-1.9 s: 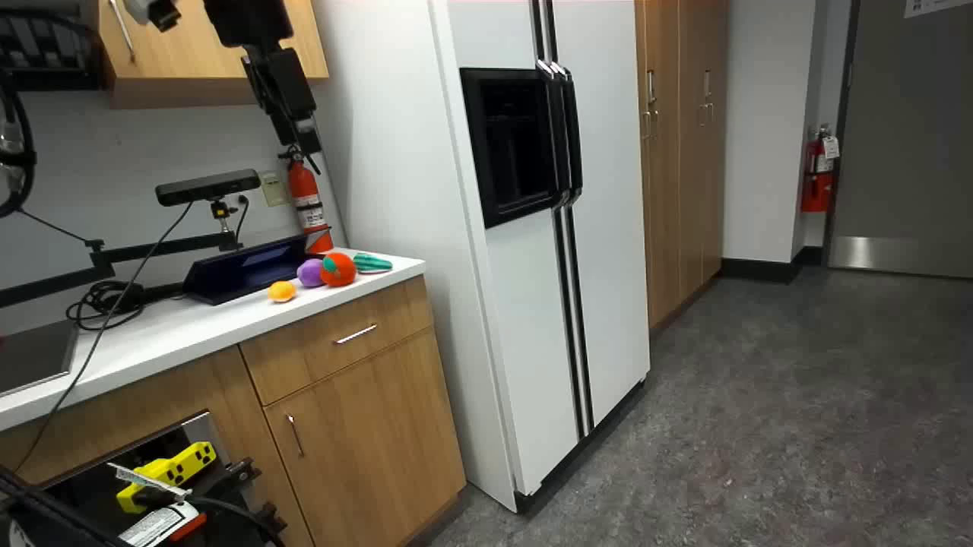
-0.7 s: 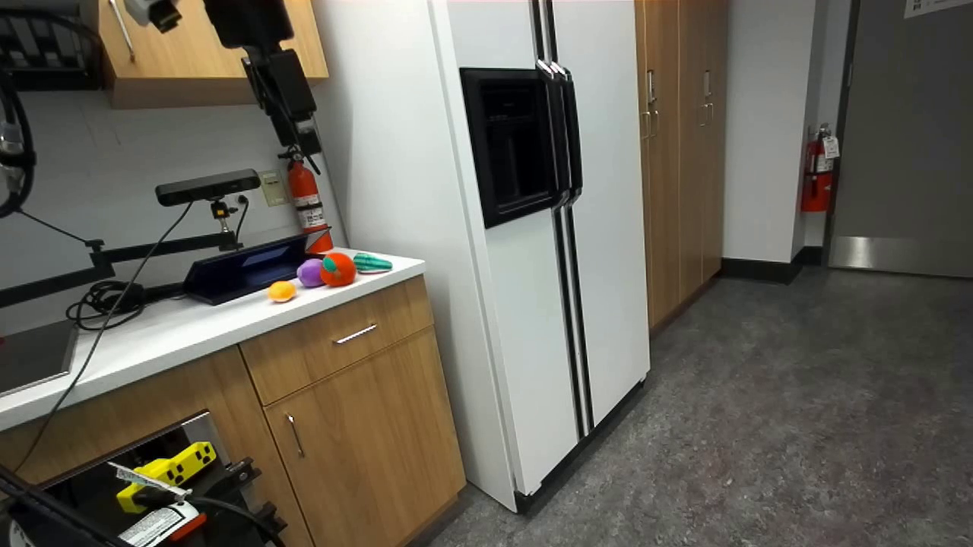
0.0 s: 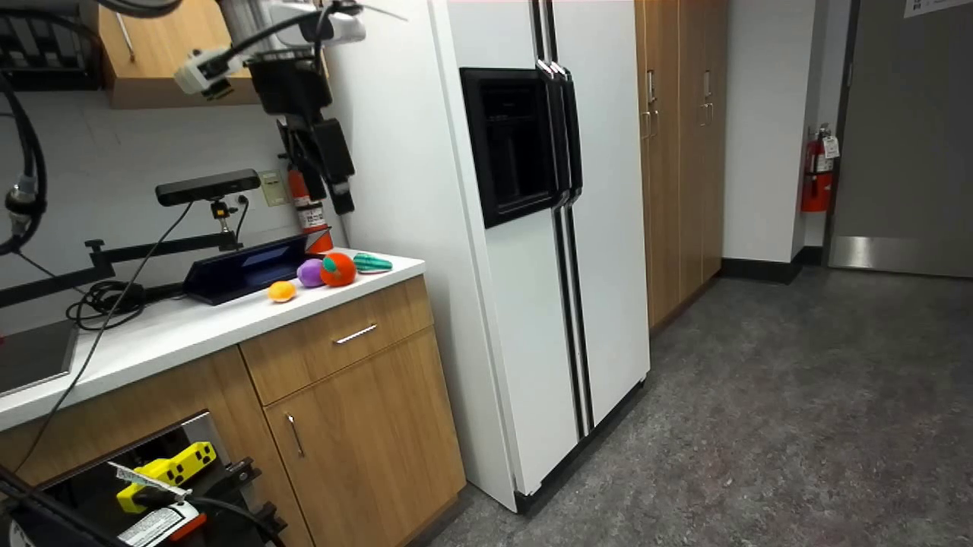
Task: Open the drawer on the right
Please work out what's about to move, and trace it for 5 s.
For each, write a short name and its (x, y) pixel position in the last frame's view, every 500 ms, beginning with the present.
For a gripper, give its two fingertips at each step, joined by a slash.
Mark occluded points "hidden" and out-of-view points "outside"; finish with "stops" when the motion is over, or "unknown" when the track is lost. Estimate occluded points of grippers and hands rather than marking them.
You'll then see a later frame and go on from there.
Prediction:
gripper: (345, 211)/(321, 199) (375, 290)/(347, 275) (378, 298)/(350, 283) (380, 316)/(347, 301) (381, 320)/(347, 305) (384, 318)/(350, 303) (380, 338)/(347, 320) (383, 344)/(353, 324) (384, 346)/(354, 325) stops

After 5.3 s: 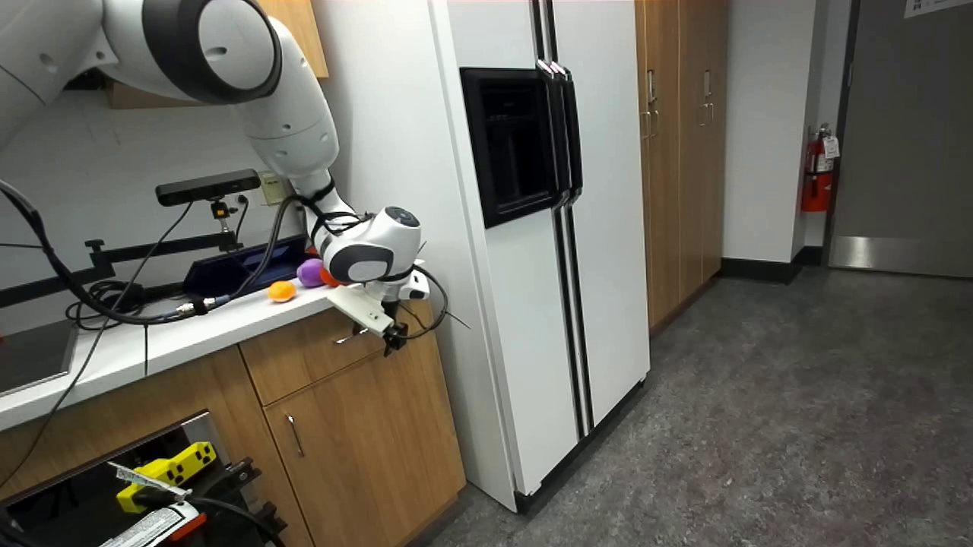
wooden drawer with metal handle: (341, 337) (342, 339) (343, 341) (345, 343) (352, 347) stops
gripper: (386, 353)/(358, 333) (385, 352)/(358, 331) (382, 351)/(364, 339) (381, 347)/(374, 343) (390, 351)/(383, 348) (393, 352)/(387, 349) (422, 328)/(396, 320) (427, 311)/(391, 301) (423, 306)/(385, 298) (422, 304)/(382, 298) (412, 306)/(386, 303)

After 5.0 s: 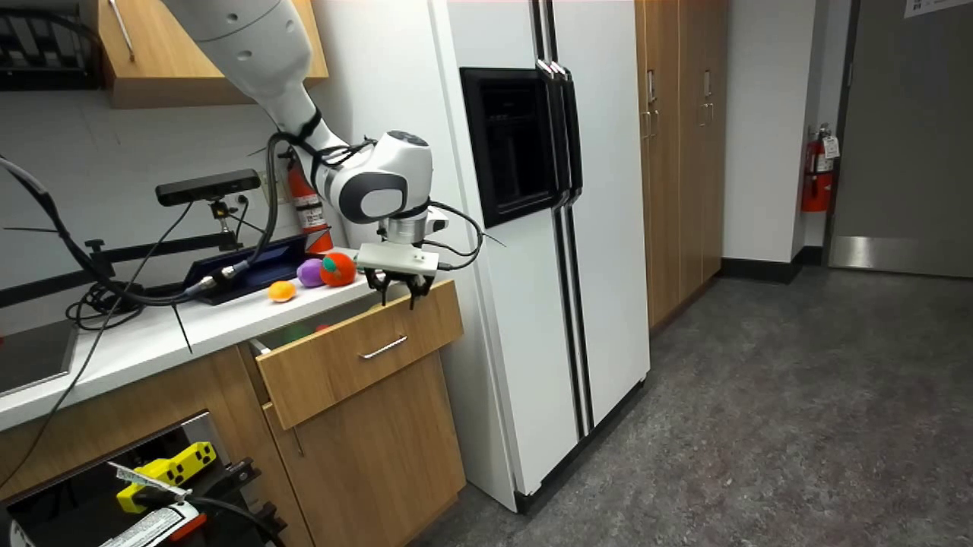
gripper: (412, 306)/(386, 303) (399, 300)/(396, 300) (397, 300)/(397, 300) (395, 301)/(395, 301) (394, 303)/(393, 303) (395, 303)/(395, 303) (395, 303)/(395, 303) (395, 303)/(395, 303) (395, 303)/(395, 303) (409, 290)/(389, 291) (396, 271)/(358, 278)

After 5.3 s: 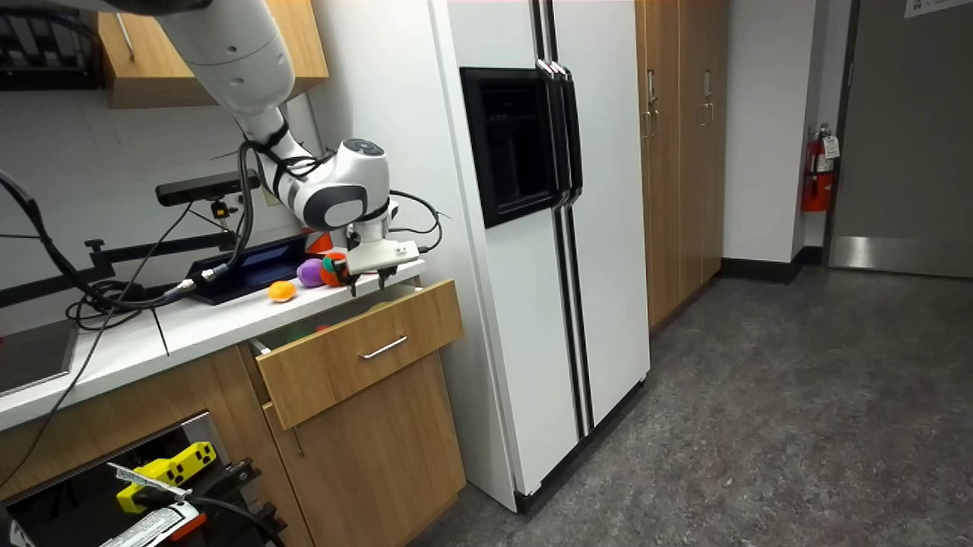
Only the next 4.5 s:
wooden drawer with metal handle: (357, 349) (361, 353) (365, 356) (383, 367) (391, 371) stops
gripper: (381, 286)/(354, 292) (375, 314)/(370, 315) (393, 323)/(393, 323) (418, 331)/(417, 331) (457, 327)/(456, 327) (485, 321)/(485, 321) (465, 276)/(465, 277) (441, 253)/(441, 253) (426, 248)/(425, 249) (430, 242)/(403, 257)

